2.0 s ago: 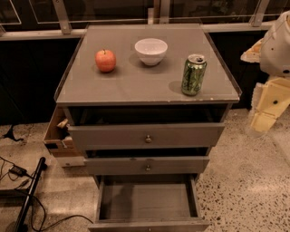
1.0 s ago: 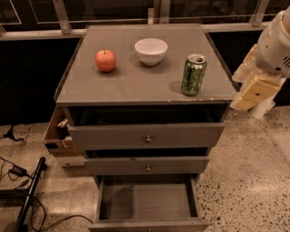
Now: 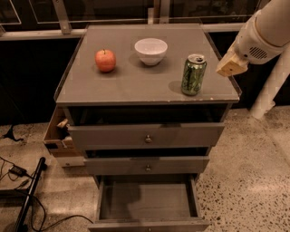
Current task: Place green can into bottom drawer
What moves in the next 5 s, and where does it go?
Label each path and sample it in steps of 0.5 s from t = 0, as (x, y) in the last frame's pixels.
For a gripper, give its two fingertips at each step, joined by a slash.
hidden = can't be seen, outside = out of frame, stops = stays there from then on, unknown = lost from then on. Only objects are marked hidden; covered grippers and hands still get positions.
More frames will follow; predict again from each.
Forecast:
green can: (194, 75) (194, 75) (194, 75) (194, 75) (194, 75) (194, 75) (194, 75) (194, 75) (193, 75) (189, 75) (185, 76)
robot gripper: (217, 71)/(226, 58) (217, 70)/(224, 58) (217, 69)/(223, 57) (214, 76)/(220, 60) (211, 82)/(217, 62) (207, 86)/(213, 64) (200, 86)/(206, 64) (187, 87)/(194, 64) (177, 88)/(186, 65) (174, 85)/(182, 66) (174, 81)/(179, 69)

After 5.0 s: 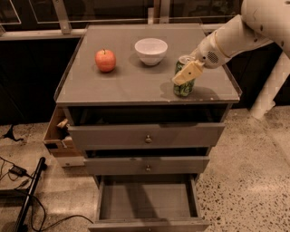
green can: (185, 76) (184, 78) (185, 82) (193, 90) (194, 112) (191, 140) (188, 164) (188, 167) (186, 175) (179, 186) (173, 193)
robot gripper: (174, 81)/(179, 69) (173, 82)/(178, 71) (175, 87)/(179, 74) (183, 95)/(187, 81) (184, 118)/(188, 101) (182, 146)/(186, 128) (180, 170)/(184, 152) (179, 173)/(184, 155) (177, 183)/(181, 164) (170, 193)/(174, 176) (165, 201)/(169, 184)

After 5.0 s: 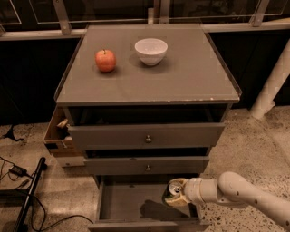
green can: (173, 193) (171, 196) (169, 198) (159, 199) (153, 199) (150, 199) (152, 199) (153, 198) (155, 198) stops
robot gripper: (165, 201)/(169, 184) (164, 203)/(168, 186) (163, 205)/(166, 188) (153, 207)/(156, 190) (147, 208)/(150, 191) (144, 208)/(146, 191) (145, 208)/(148, 191) (148, 208)/(150, 190) (150, 208)/(152, 190) stops

